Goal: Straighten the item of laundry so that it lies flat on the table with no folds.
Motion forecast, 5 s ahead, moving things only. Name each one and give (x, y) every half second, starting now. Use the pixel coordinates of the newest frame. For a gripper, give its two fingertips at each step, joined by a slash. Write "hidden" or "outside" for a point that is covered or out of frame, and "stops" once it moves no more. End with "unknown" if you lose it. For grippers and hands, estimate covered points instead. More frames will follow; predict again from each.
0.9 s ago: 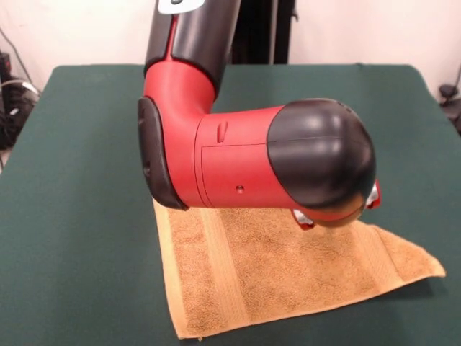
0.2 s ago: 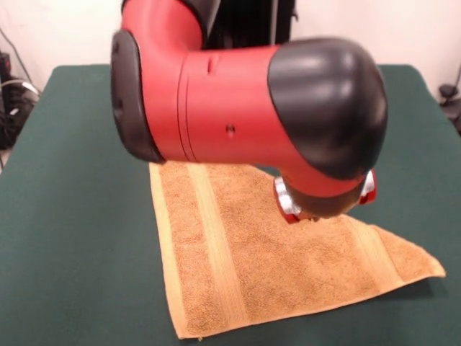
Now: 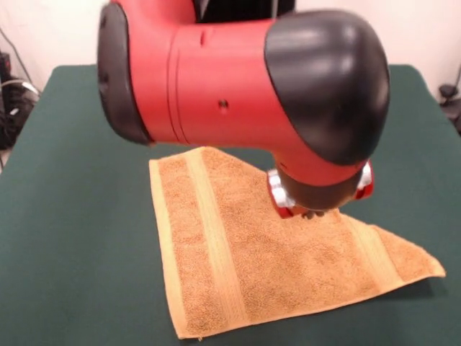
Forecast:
orange towel: (267, 249) (267, 249) (267, 249) (267, 249) (266, 249) (264, 250) (260, 251) (250, 253) (229, 259) (203, 276) (174, 289)
robot gripper: (307, 216)/(320, 213) (265, 211)/(280, 208) (266, 235)/(279, 232) (279, 289)/(292, 287) (281, 302)/(294, 300) (276, 303)/(289, 300) (269, 306)/(282, 304) (247, 309)/(260, 307) (207, 316)/(215, 310) (174, 343)/(176, 333) (123, 345)/(123, 338)

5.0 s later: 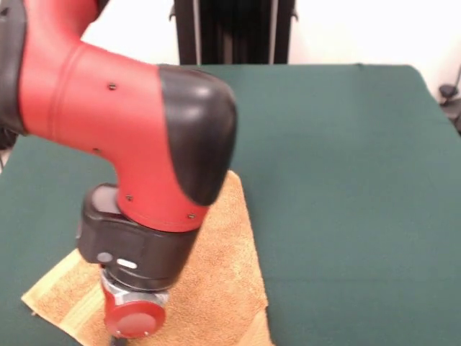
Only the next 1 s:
robot gripper: (117, 345)/(118, 339) (114, 322)/(113, 314) (125, 258)/(123, 250)

